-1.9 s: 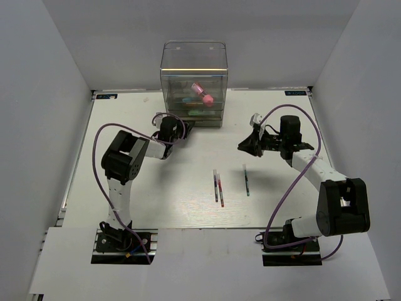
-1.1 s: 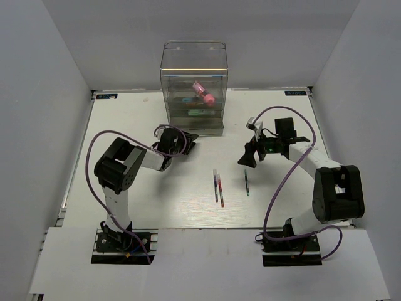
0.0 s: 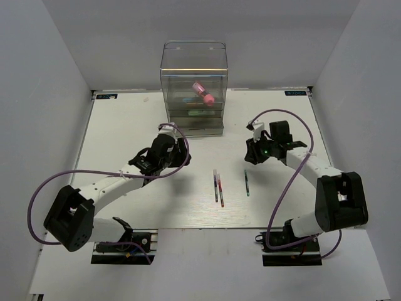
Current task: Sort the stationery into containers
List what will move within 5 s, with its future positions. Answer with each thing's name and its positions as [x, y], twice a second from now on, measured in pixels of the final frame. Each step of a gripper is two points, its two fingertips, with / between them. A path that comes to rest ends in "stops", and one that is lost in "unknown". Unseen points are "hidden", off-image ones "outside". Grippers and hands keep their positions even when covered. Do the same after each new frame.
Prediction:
green pen: [246, 180] [246, 180] [250, 176] [236, 144] [208, 124] [203, 125] stops
robot's left gripper: [178, 157]/[190, 156] [175, 159]/[190, 156] [171, 161]/[187, 152] [170, 167]/[186, 156] [171, 171]/[184, 160] [181, 164]/[195, 157] [191, 162]/[203, 158] [206, 167]/[215, 165] [209, 172]/[218, 170] [211, 170]/[217, 169] [209, 174]/[216, 174]
robot's right gripper: [245, 159]/[249, 156] [242, 174]/[248, 170] [245, 169]/[245, 169] [229, 144]/[229, 144] [199, 120]/[199, 120] [195, 124]/[195, 123] [204, 128]/[204, 128] [242, 139]/[247, 134] [243, 149]/[249, 145] [243, 152]/[249, 147] [243, 154]/[250, 149]

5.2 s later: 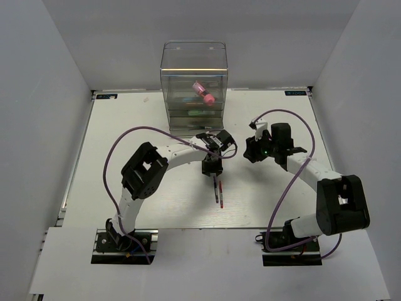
purple pen: [216, 187] [209, 191] [207, 158] [201, 126] [198, 118] [199, 119] [202, 125] stops
red pen: [221, 191] [220, 191] [220, 191] [220, 191] [220, 191] [220, 191] [220, 191] [220, 191] [223, 190] [233, 186] [233, 181]
robot's left gripper: [209, 175]/[216, 175] [210, 179]/[212, 178] [202, 147]/[204, 146] [189, 117]/[190, 115] [187, 118]/[188, 116] [187, 122]/[187, 113] [186, 127]/[188, 114] [165, 147]/[176, 130] [157, 164]/[169, 149] [156, 168]/[170, 153] [159, 169]/[173, 155]
robot's right gripper: [244, 155]/[251, 150] [243, 156]/[254, 150] [246, 158]/[246, 158] [246, 161]/[246, 161] [245, 162]/[245, 162] [241, 168]/[245, 164] [233, 174]/[236, 171] [219, 179]/[225, 174] [216, 183]/[222, 176] [223, 182]/[224, 181] [220, 173]/[221, 171]

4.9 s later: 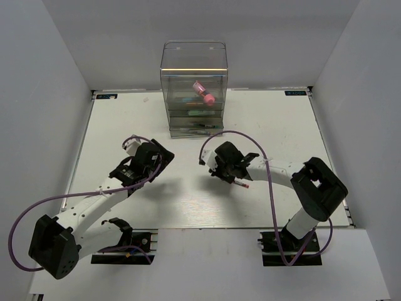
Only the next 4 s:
clear plastic drawer: [196, 124] [196, 124] [196, 124] [196, 124] [196, 124] [196, 124] [195, 115] stops
red pen: [233, 181] hidden hidden [202, 128] [202, 130] hidden hidden hidden hidden
robot's left gripper: [158, 169]/[172, 155] [159, 173]/[172, 158] [159, 174]/[172, 160] [160, 175]/[174, 161] [162, 176]/[176, 162] [163, 176]/[176, 162] [163, 176]/[176, 162] [163, 174]/[176, 160] [166, 166]/[180, 155]
robot's right gripper: [222, 178]/[223, 176] [199, 129]/[199, 127] [188, 118]/[189, 116] [192, 125]/[193, 114] [192, 132]/[192, 132] [198, 136]/[198, 136] [201, 121]/[201, 121] [205, 145]/[206, 137] [219, 136]/[230, 124]

